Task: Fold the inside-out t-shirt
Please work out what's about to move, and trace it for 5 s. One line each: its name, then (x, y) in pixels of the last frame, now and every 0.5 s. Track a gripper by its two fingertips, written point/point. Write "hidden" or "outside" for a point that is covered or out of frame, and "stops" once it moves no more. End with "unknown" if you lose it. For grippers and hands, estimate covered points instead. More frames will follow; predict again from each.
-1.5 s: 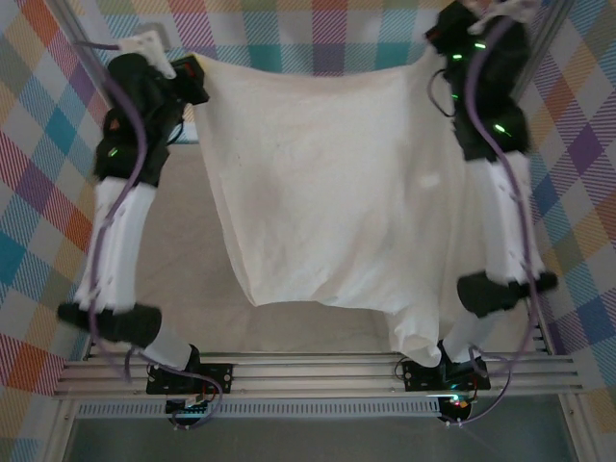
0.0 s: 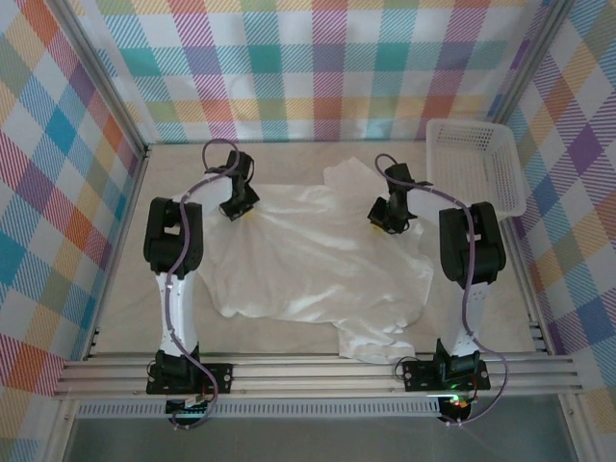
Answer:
white t-shirt: (321, 258) (317, 244) (314, 231) (310, 231) (312, 229) (313, 228) (313, 228) (313, 227) (312, 227) (312, 226) (314, 221)
robot's left gripper: (243, 211)/(243, 211) (240, 180)/(242, 179) (216, 218)/(230, 209) (261, 248)/(279, 243) (328, 288)/(348, 301) (248, 244)/(272, 241) (212, 278)/(227, 273) (210, 272)/(223, 267) (210, 271)/(218, 266) (205, 262)/(205, 262) (202, 217)/(202, 217)
robot's right gripper: (375, 225)/(376, 225) (364, 188)/(364, 188) (397, 259)/(407, 265) (393, 287)/(393, 287) (400, 277)/(410, 282) (404, 280)/(404, 280) (404, 270)/(404, 270) (403, 270)/(403, 270) (402, 272)/(402, 272) (402, 262)/(402, 262) (424, 239)/(424, 240)

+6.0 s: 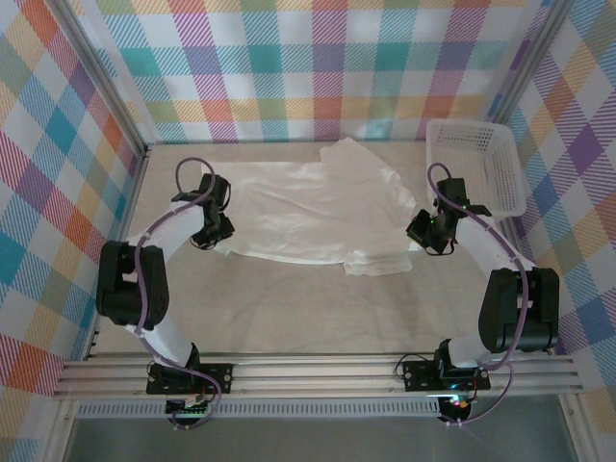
white t-shirt: (318, 210) (318, 210) (318, 208) (318, 210) (318, 210) (318, 210) (316, 189) (323, 199) (335, 235) (337, 242) (337, 242)
robot's left gripper: (208, 241)/(220, 236) (211, 235)/(211, 235) (196, 225)/(197, 224) (195, 249)/(209, 242) (200, 250)/(208, 246) (202, 250)/(203, 249) (179, 164)/(179, 164) (174, 144)/(174, 144) (213, 215)/(215, 213) (206, 213)/(215, 207) (217, 218)/(224, 212)
robot's right gripper: (412, 237)/(412, 237) (412, 235)/(413, 235) (415, 226)/(416, 226) (415, 226)/(415, 226) (414, 226)/(415, 226) (414, 226)/(414, 226) (449, 166)/(449, 166) (476, 152)/(476, 152) (431, 210)/(431, 210) (429, 203)/(429, 203) (428, 202)/(428, 202)

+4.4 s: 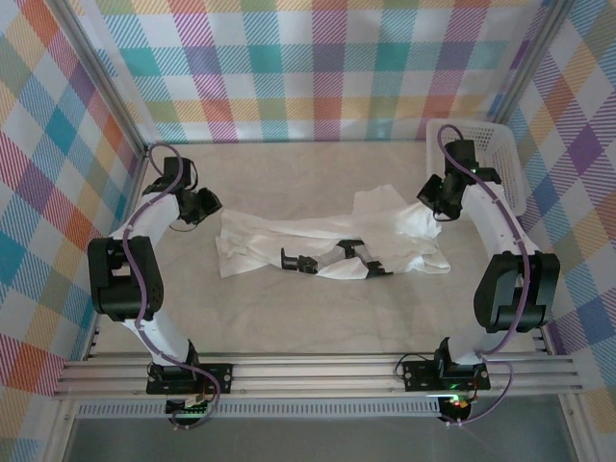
white t-shirt: (337, 242) (337, 242) (337, 242) (337, 241) (333, 240) (333, 240) (333, 240) (325, 200) (340, 167) (434, 198) (474, 233)
robot's left gripper: (208, 212)/(215, 207) (216, 222)/(223, 216) (223, 215)/(227, 211) (227, 209)/(227, 209) (215, 191)/(215, 191) (216, 197)/(217, 197) (216, 197)/(216, 197) (194, 134)/(195, 133) (159, 97)/(159, 97) (129, 73)/(129, 73) (314, 209)/(315, 209)
robot's right gripper: (430, 203)/(430, 203) (428, 202)/(428, 202) (427, 202)/(427, 202) (422, 197)/(434, 206) (431, 230)/(446, 242) (421, 237)/(435, 249) (427, 247)/(427, 247) (457, 140)/(457, 140) (507, 79)/(507, 79) (544, 35)/(544, 35) (483, 109)/(484, 110)

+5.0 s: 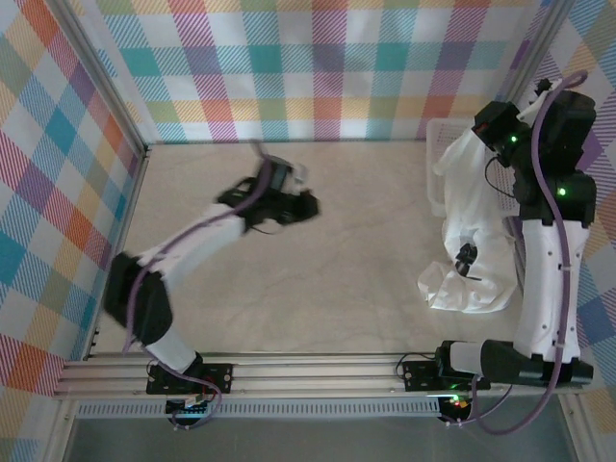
white t-shirt: (474, 233) (474, 236) (474, 236) (463, 233) (400, 220) (325, 204) (315, 236) (314, 236) (313, 234) (308, 224) (303, 215)
robot's left gripper: (318, 211)/(319, 210) (423, 274)/(436, 283) (435, 277)/(448, 287) (446, 294)/(446, 294) (302, 188)/(302, 188) (220, 256)/(235, 254) (230, 258)/(245, 251) (248, 207)/(261, 200) (257, 196)/(264, 193) (256, 184)/(257, 184) (233, 148)/(233, 148)
robot's right gripper: (484, 110)/(484, 110) (495, 116)/(495, 116) (490, 115)/(490, 116) (489, 115)/(489, 115) (490, 107)/(491, 107) (451, 202)/(451, 202) (440, 255)/(440, 255) (436, 252)/(437, 253) (436, 248)/(436, 248) (437, 237)/(437, 237) (446, 199)/(447, 199)

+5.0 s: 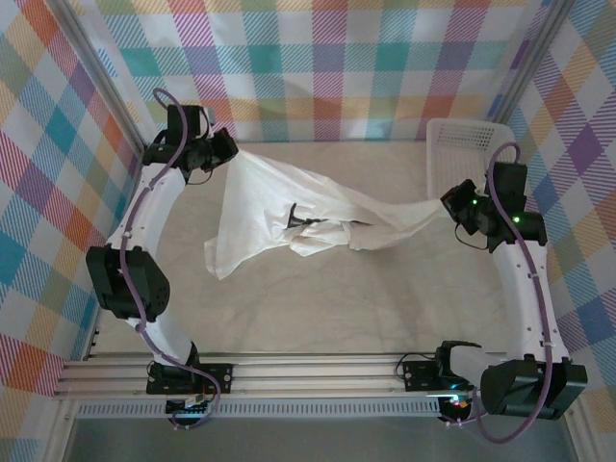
white t-shirt: (303, 215) (308, 221) (314, 216) (312, 232) (311, 249) (310, 259) (310, 259) (310, 259) (314, 241) (328, 172) (331, 170)
robot's left gripper: (233, 148)/(233, 148) (230, 170)/(230, 169) (170, 177)/(170, 177) (198, 239)/(199, 239) (206, 285)/(218, 273) (231, 309)/(242, 302) (234, 296)/(241, 291) (238, 295)/(243, 291) (242, 277)/(242, 277) (180, 113)/(180, 112) (134, 85)/(134, 85)
robot's right gripper: (446, 199)/(447, 199) (454, 194)/(454, 194) (467, 160)/(467, 160) (458, 196)/(458, 196) (451, 232)/(451, 232) (444, 232)/(444, 232) (444, 231)/(444, 232) (443, 231)/(443, 232) (446, 215)/(446, 215) (499, 80)/(499, 80) (540, 14)/(540, 14)

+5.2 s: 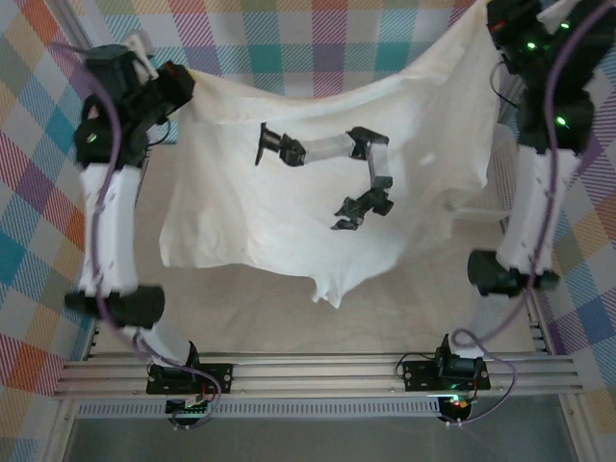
white t-shirt: (332, 169) (351, 77) (327, 186) (324, 198) (322, 211) (317, 222) (303, 226) stops
robot's left gripper: (184, 74)/(185, 74) (179, 54)/(179, 54) (226, 227)/(226, 227) (201, 254)/(212, 245) (210, 206)/(223, 196) (236, 191)/(239, 188) (226, 180)/(231, 175) (192, 193)/(206, 180) (189, 269)/(200, 259) (180, 262)/(191, 249) (190, 247)/(190, 247)
robot's right gripper: outside outside (411, 218)/(411, 218) (441, 257)/(444, 265) (413, 192)/(424, 204) (381, 235)/(389, 242) (345, 262)/(354, 269) (378, 259)/(392, 268) (404, 267)/(404, 267) (399, 272)/(400, 272) (399, 272)/(399, 272)

